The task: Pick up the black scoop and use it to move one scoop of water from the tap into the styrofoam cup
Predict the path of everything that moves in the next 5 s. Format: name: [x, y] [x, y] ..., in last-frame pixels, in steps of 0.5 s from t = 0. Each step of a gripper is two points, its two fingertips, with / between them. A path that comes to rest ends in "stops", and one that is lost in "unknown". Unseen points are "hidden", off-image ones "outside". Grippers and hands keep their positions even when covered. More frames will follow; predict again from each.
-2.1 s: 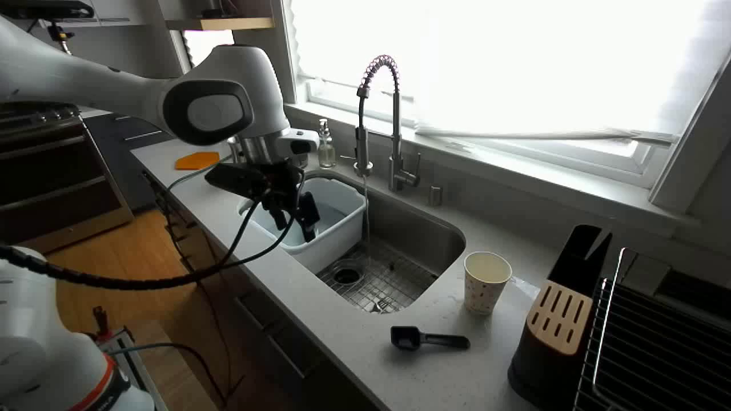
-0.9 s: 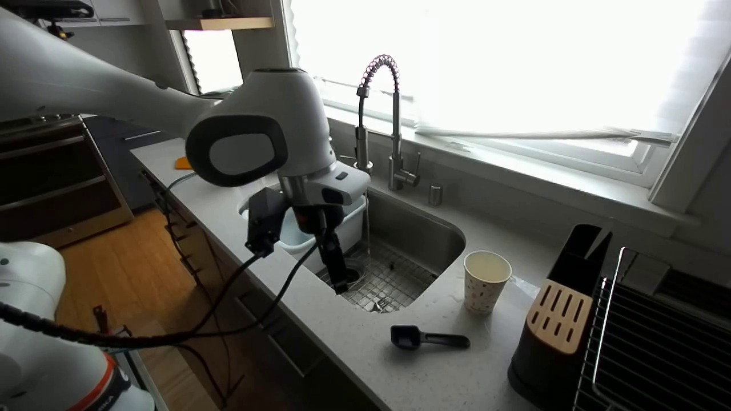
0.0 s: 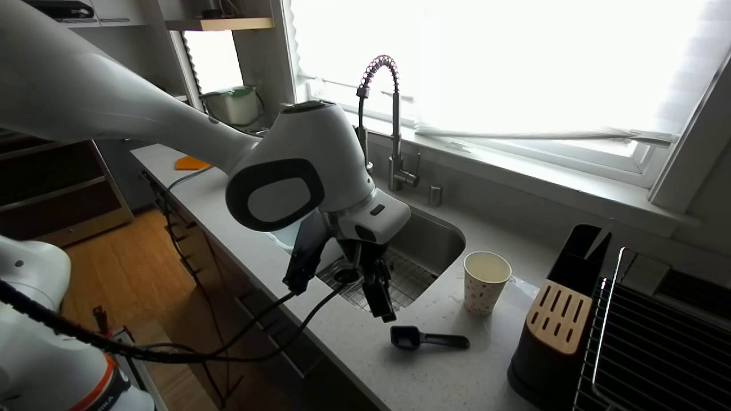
black scoop: [427, 339] [427, 339] [427, 339] [427, 339] [427, 339] [427, 339] [427, 338] [427, 332] [423, 297] [401, 247] [394, 235]
gripper: [390, 319]/[385, 282] [408, 339]/[401, 297] [425, 349]/[415, 306] [436, 360]/[425, 318] [443, 363]/[432, 321] [442, 359]/[434, 319] [440, 355]/[436, 333] [440, 348]/[438, 336] [435, 309]/[434, 299] [408, 255]/[409, 247] [403, 246]/[403, 239]

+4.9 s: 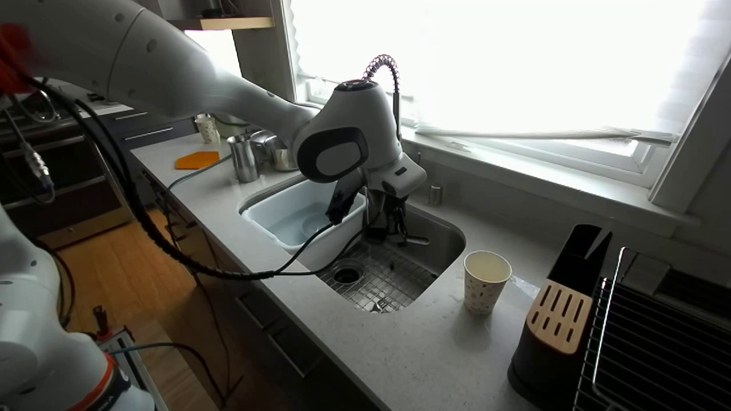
black scoop: [394, 236] [395, 229] [388, 211] [388, 208] [387, 207] [385, 203] stops
gripper: [403, 246]/[403, 239] [404, 239]/[404, 231] [396, 218]/[396, 210] [396, 215]/[396, 207] [394, 214]/[394, 207] [391, 209]/[390, 202] stops

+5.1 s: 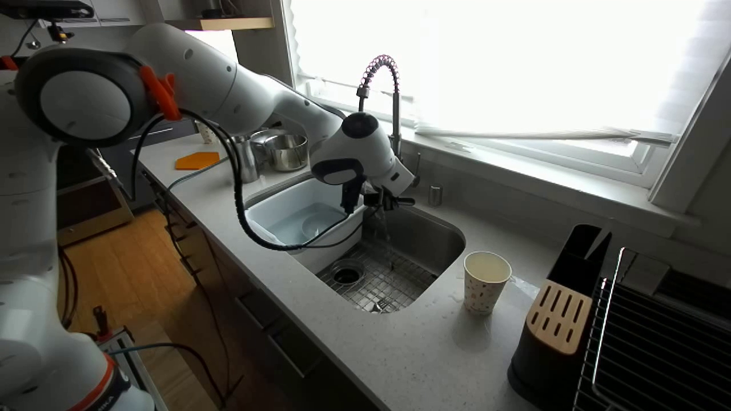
black scoop: [387, 200] [387, 200] [391, 203] [399, 211] [412, 216] [426, 218] [437, 220] [459, 222] [490, 225] [522, 227] [532, 222]
gripper: [395, 206]/[395, 199] [395, 206]/[395, 199] [397, 208]/[397, 201] [408, 218]/[407, 212] [416, 225]/[414, 219] [435, 224]/[433, 217] [450, 226]/[448, 219] [462, 227]/[459, 220] [505, 232]/[502, 224] [540, 233]/[535, 224] [548, 226]/[542, 218]

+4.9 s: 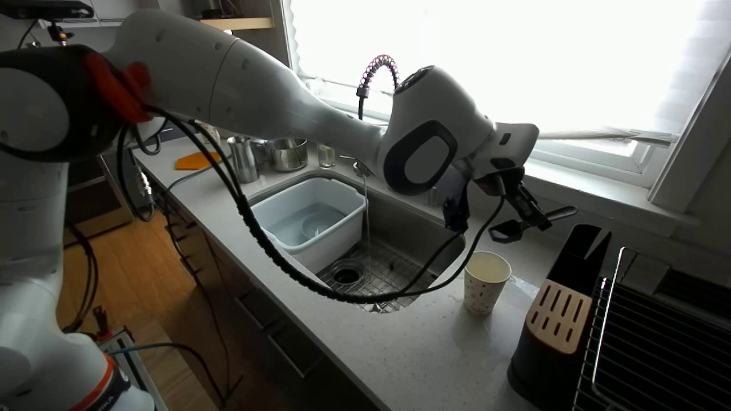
black scoop: [530, 224] [536, 219] [538, 220] [537, 219] [532, 223] [527, 222] [525, 220] [524, 216] [523, 211] [523, 206] [522, 199]
gripper: [546, 228]/[540, 220] [552, 220]/[546, 213] [556, 220]/[549, 214] [556, 219]/[549, 213] [550, 224]/[544, 217] [544, 224]/[538, 217] [542, 219]/[537, 213] [540, 217]/[535, 211] [540, 211]/[535, 206] [539, 204]/[534, 199] [538, 197]/[533, 193]

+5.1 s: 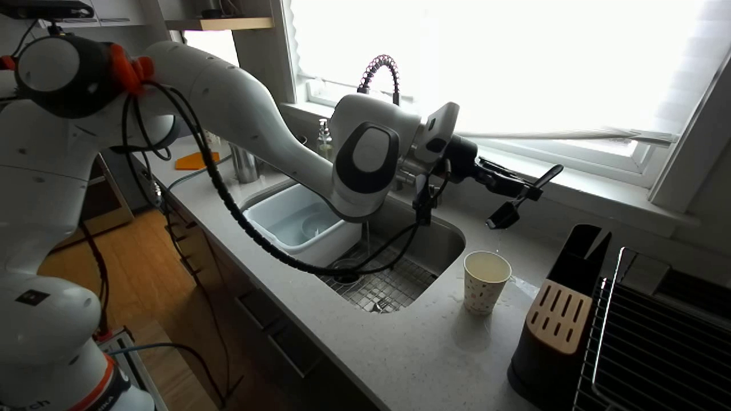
black scoop: [522, 199] [521, 193] [523, 190] [521, 196] [517, 219] [504, 238] [484, 248] [464, 257] [439, 290] [433, 312] [437, 325]
gripper: [538, 197]/[533, 192] [536, 190]/[531, 186] [537, 188]/[532, 183] [534, 194]/[530, 189] [531, 222]/[528, 216] [523, 247]/[522, 240] [505, 256]/[505, 249] [475, 266]/[476, 259] [449, 298]/[451, 291] [442, 325]/[444, 316] [446, 339]/[448, 329]

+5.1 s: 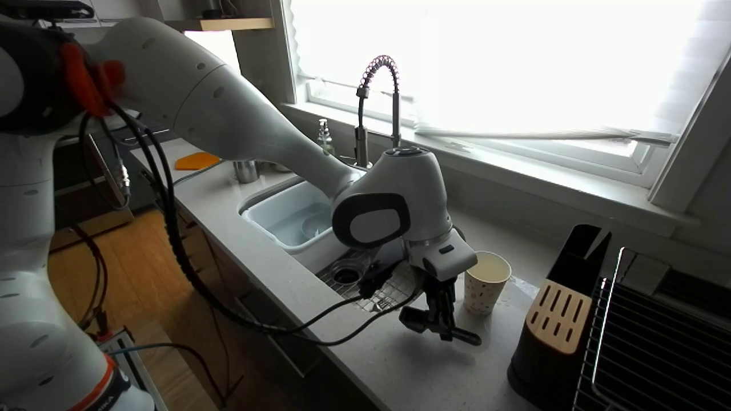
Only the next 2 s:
gripper: [446, 339]/[448, 329] [444, 342]/[446, 332] [453, 344]/[457, 315] [450, 329]/[454, 293] [447, 296]/[452, 261]

